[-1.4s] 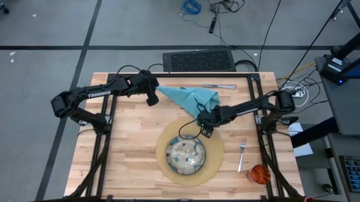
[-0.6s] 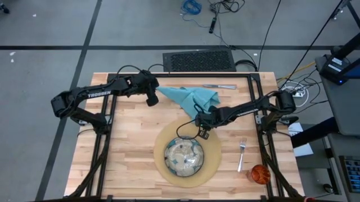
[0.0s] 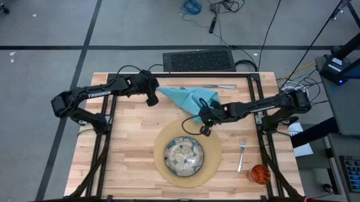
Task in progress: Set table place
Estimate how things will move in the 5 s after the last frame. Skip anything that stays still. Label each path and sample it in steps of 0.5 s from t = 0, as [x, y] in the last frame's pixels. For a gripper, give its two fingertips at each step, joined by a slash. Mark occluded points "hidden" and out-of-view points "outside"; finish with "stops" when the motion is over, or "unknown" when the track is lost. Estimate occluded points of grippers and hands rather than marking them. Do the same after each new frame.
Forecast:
light blue cloth napkin: [191, 102] [186, 94] [180, 85] [179, 85] [181, 89] [181, 89] [180, 89] [180, 96] [182, 100] [186, 103] [185, 102]
robot's left gripper: [157, 87]/[157, 87] [153, 69]/[153, 69] [138, 52]/[138, 52] [131, 54]/[131, 54] [130, 62]/[130, 62] [140, 63]/[140, 63] [129, 62]/[129, 62] [133, 74]/[133, 74] [135, 73]/[135, 73] [146, 72]/[146, 72] [155, 72]/[155, 72]
robot's right gripper: [202, 119]/[202, 119] [212, 102]/[212, 102] [223, 71]/[223, 71] [227, 69]/[227, 69] [237, 72]/[237, 72] [236, 73]/[236, 73] [235, 75]/[235, 75] [233, 83]/[233, 83] [236, 77]/[236, 77] [232, 77]/[232, 77] [224, 79]/[224, 79]

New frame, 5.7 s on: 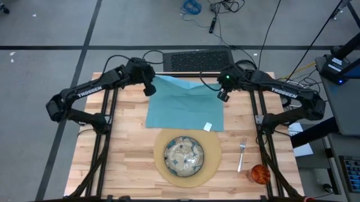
light blue cloth napkin: [185, 104] [185, 104] [185, 104] [185, 104] [185, 105] [185, 108] [185, 110] stops
robot's left gripper: [156, 76]/[156, 76] [155, 76]/[155, 76] [156, 76]/[156, 76] [156, 76]/[156, 76] [157, 79]/[157, 79] [153, 83]/[153, 83] [153, 92]/[153, 92] [154, 99]/[154, 99] [153, 105]/[153, 105] [153, 109]/[153, 109] [153, 112]/[153, 112]
robot's right gripper: [222, 84]/[222, 84] [220, 84]/[220, 84] [220, 85]/[220, 85] [220, 85]/[220, 85] [220, 87]/[220, 87] [222, 91]/[222, 91] [218, 98]/[218, 98] [217, 106]/[217, 106] [218, 106]/[218, 106] [219, 111]/[219, 111] [219, 118]/[219, 118]

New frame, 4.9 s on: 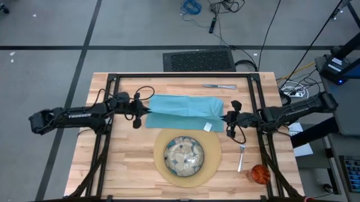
robot's left gripper: [153, 111]/[153, 111] [153, 114]/[153, 114] [152, 113]/[152, 117] [151, 115]/[152, 119] [152, 101]/[153, 105] [153, 97]/[155, 100] [159, 99]/[161, 103] [159, 100]/[161, 104] [156, 99]/[158, 103] stops
robot's right gripper: [219, 118]/[219, 118] [220, 121]/[220, 120] [220, 123]/[221, 120] [220, 125]/[221, 121] [216, 121]/[217, 117] [215, 113]/[217, 109] [210, 115]/[211, 111] [209, 124]/[209, 120] [211, 130]/[212, 126] [212, 120]/[214, 116] [214, 113]/[216, 110]

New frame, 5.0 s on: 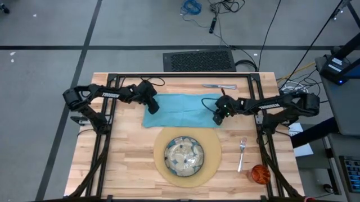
robot's right gripper: [214, 113]/[216, 110] [210, 118]/[212, 116] [211, 107]/[213, 104] [223, 95]/[226, 94] [219, 98]/[221, 96] [215, 99]/[216, 97] [217, 99]/[217, 99] [219, 96]/[219, 96] [219, 93]/[219, 93] [222, 97]/[226, 92] [218, 95]/[220, 90]

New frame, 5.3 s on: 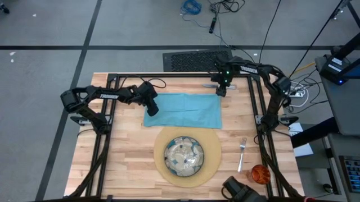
light blue cloth napkin: [183, 111] [183, 111] [183, 111] [183, 111] [182, 110] [181, 109] [181, 109] [179, 108] [178, 108] [175, 108] [172, 108]
robot's right gripper: [218, 96]/[220, 90] [218, 99]/[218, 95] [220, 103]/[220, 103] [220, 97]/[220, 97] [213, 93]/[213, 93] [207, 93]/[207, 93] [206, 93]/[206, 93] [203, 90]/[203, 90] [197, 92]/[197, 92] [186, 88]/[186, 88] [177, 91]/[177, 91]

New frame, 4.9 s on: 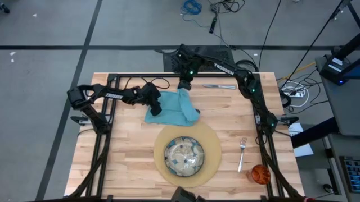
light blue cloth napkin: [173, 108] [170, 107] [165, 104] stops
robot's left gripper: [158, 102]/[160, 105] [162, 104]/[163, 107] [161, 104]/[163, 108] [158, 103]/[159, 107] [155, 97]/[158, 100] [156, 95]/[158, 100] [153, 89]/[156, 94] [148, 85]/[151, 90] [145, 84]/[149, 88] [150, 100]/[153, 104] [151, 98]/[154, 102]
robot's right gripper: [178, 89]/[178, 89] [170, 88]/[170, 88] [163, 79]/[163, 79] [166, 83]/[166, 83] [166, 84]/[166, 84] [166, 85]/[167, 82] [165, 86]/[167, 80] [170, 87]/[172, 80] [173, 94]/[175, 88] [182, 120]/[181, 113] [185, 115]/[185, 109]

